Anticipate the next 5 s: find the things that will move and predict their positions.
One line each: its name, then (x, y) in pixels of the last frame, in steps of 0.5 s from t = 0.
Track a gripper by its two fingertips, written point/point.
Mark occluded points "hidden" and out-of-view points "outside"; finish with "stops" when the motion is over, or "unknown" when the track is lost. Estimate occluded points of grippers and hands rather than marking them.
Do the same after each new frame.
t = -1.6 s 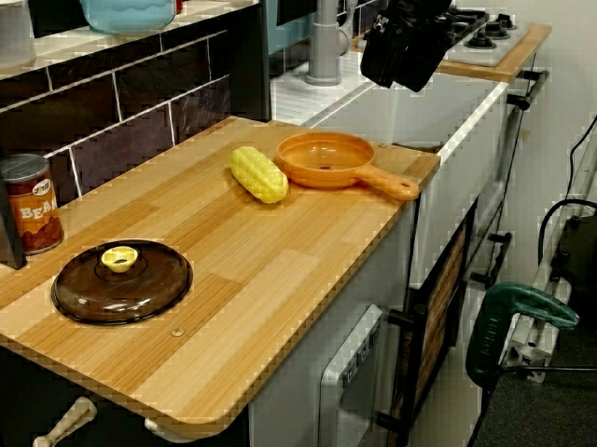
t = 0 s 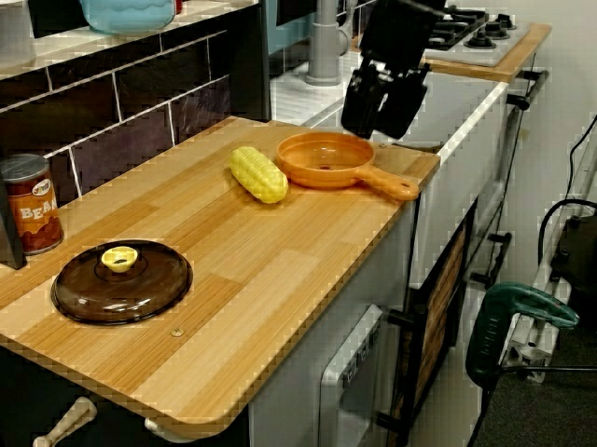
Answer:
orange frying pan: (338, 164) (336, 165) (335, 166) (334, 167) (334, 167) (334, 167) (335, 161) (339, 148) (343, 135) (336, 129) (287, 154)
black robot gripper: (355, 133)/(391, 135) (336, 134)/(372, 131) (317, 134)/(353, 127) (309, 146)/(339, 137) (308, 167)/(330, 155) (308, 188)/(320, 173) (309, 194)/(316, 178) (314, 178)/(320, 163) (318, 162)/(325, 148) (310, 154)/(318, 141) (258, 181)/(268, 167)

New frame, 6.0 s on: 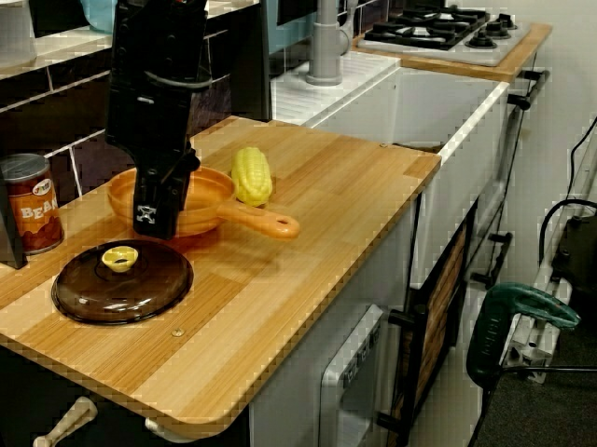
orange frying pan: (188, 204) (204, 209) (214, 213) (216, 216) stops
black robot gripper: (153, 236)/(168, 219) (171, 239)/(185, 222) (179, 242)/(194, 221) (173, 245)/(191, 214) (166, 248)/(188, 207) (148, 251)/(175, 211) (130, 254)/(161, 216) (112, 257)/(147, 221) (108, 265)/(145, 231) (108, 275)/(145, 243) (108, 280)/(143, 252)

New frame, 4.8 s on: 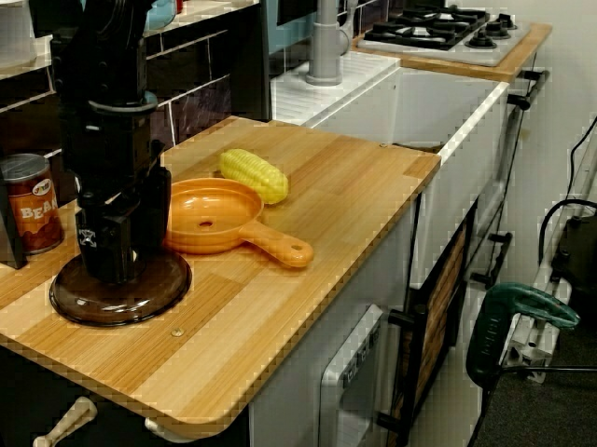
orange frying pan: (218, 220) (219, 219) (220, 219) (225, 216) (233, 212) stops
brown transparent lid with yellow knob: (120, 283) (121, 282) (121, 281) (130, 254) (144, 210) (177, 189) (211, 168) (222, 166) (220, 176) (217, 187) (215, 194)
black robot gripper: (107, 280)/(145, 250) (110, 279)/(140, 255) (112, 278)/(135, 260) (122, 250)/(142, 234) (136, 204)/(157, 186) (172, 183)/(191, 167) (207, 162)/(225, 148) (219, 160)/(237, 147) (215, 170)/(233, 157) (210, 180)/(230, 168) (207, 188)/(229, 173)

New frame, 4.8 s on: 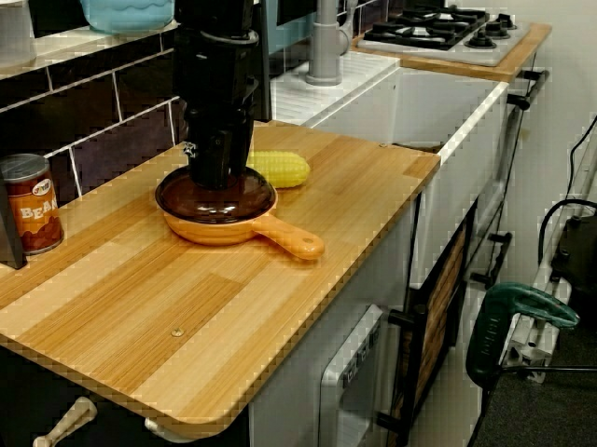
black robot gripper: (208, 186)/(228, 174) (205, 191)/(232, 172) (203, 193)/(235, 169) (205, 192)/(238, 166) (207, 190)/(241, 162) (221, 172)/(254, 147) (235, 154)/(267, 131) (245, 152)/(275, 130) (253, 161)/(281, 138) (263, 172)/(286, 149) (275, 184)/(293, 161)

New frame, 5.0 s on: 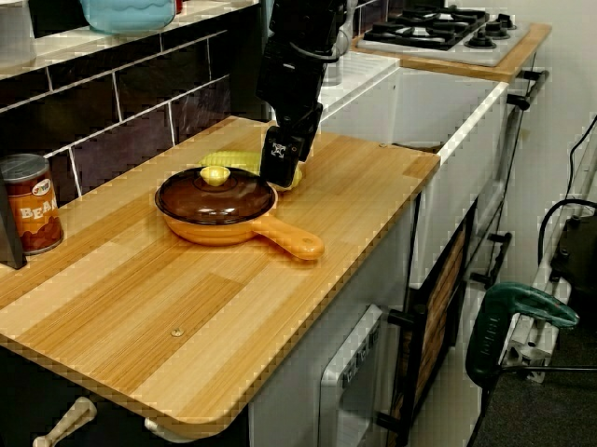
orange frying pan: (233, 212) (225, 215) (219, 217) stops
yellow toy corn cob: (251, 170) (249, 172) (248, 174) (246, 177) (246, 156) (245, 129) (244, 102) (244, 50) (243, 19) hidden hidden
brown transparent lid with yellow knob: (215, 195) (207, 198) (201, 201) (199, 202) stops
black robot gripper: (275, 184)/(293, 161) (273, 190)/(288, 166) (271, 194)/(285, 170) (271, 198)/(282, 174) (269, 179)/(282, 155) (266, 154)/(282, 130) (263, 129)/(283, 104) (261, 76)/(283, 52) (260, 45)/(284, 20) outside outside

